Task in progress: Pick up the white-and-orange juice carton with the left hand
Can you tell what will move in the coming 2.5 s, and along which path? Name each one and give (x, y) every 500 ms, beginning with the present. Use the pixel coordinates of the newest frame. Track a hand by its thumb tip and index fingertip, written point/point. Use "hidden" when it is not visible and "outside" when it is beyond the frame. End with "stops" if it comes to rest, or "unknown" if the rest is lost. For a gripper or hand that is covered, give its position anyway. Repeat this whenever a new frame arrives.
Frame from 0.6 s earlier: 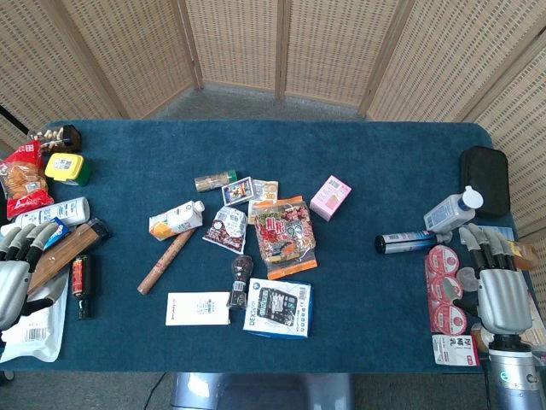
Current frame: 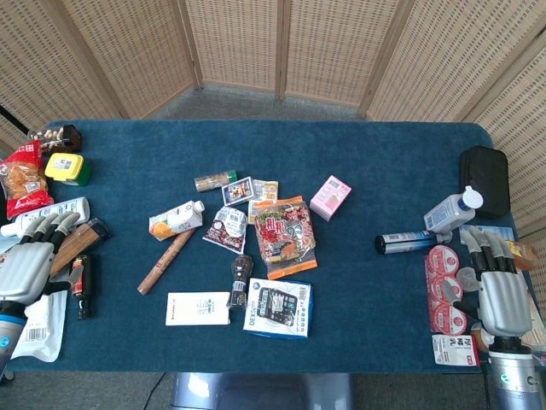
white-and-orange juice carton: (176, 220) (176, 220) (176, 220) (177, 218) (166, 198) (146, 163)
left robot hand: (81, 267)/(78, 214) (138, 247)/(134, 197) (177, 237)/(172, 193) (192, 228)/(189, 195) (180, 207)/(169, 177) (161, 175)/(146, 137)
right robot hand: (445, 283)/(464, 231) (452, 283)/(475, 231) (462, 284)/(485, 233) (468, 287)/(493, 235) (463, 284)/(488, 234) (459, 286)/(483, 235)

